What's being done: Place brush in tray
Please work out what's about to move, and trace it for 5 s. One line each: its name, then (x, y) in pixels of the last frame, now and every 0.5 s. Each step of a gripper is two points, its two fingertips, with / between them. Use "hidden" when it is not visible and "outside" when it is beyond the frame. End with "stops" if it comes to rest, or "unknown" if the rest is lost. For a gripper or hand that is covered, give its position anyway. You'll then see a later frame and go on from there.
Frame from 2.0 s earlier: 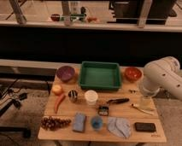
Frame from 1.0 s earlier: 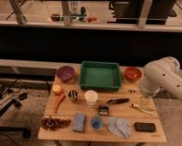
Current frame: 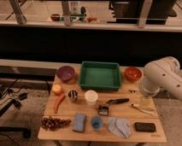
robot's right gripper: (142, 107)/(137, 86) (142, 107)/(137, 86) (142, 107)/(137, 86) (142, 107)/(137, 86) (130, 106)/(124, 86) (120, 106)/(113, 86) (120, 106)/(113, 86) (115, 109)/(108, 91) (115, 111)/(108, 93) (114, 112)/(107, 95) (113, 112)/(106, 95)

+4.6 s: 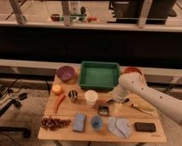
black-handled brush: (111, 105) (111, 105) (112, 105) (113, 101) (115, 96) (117, 92) (110, 81) (108, 77) (105, 74) (102, 72) (101, 72)
robot's right gripper: (114, 112)/(107, 95) (113, 111)/(106, 95) (113, 109)/(110, 99) (113, 104)/(111, 99) (114, 96)/(112, 91) (116, 90)/(114, 85) (109, 77)/(107, 73) (109, 75)/(107, 71) (106, 73)/(105, 69) (101, 69)/(99, 65) (102, 72)/(100, 67)

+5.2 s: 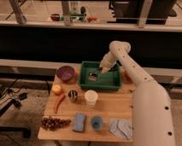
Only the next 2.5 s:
black-handled brush: (101, 72) (99, 71) (99, 71) (100, 71) (98, 70) (97, 69)
robot's right gripper: (101, 71)/(100, 67) (100, 70)/(98, 66) (101, 73)/(97, 63) (102, 74)/(97, 61) stops

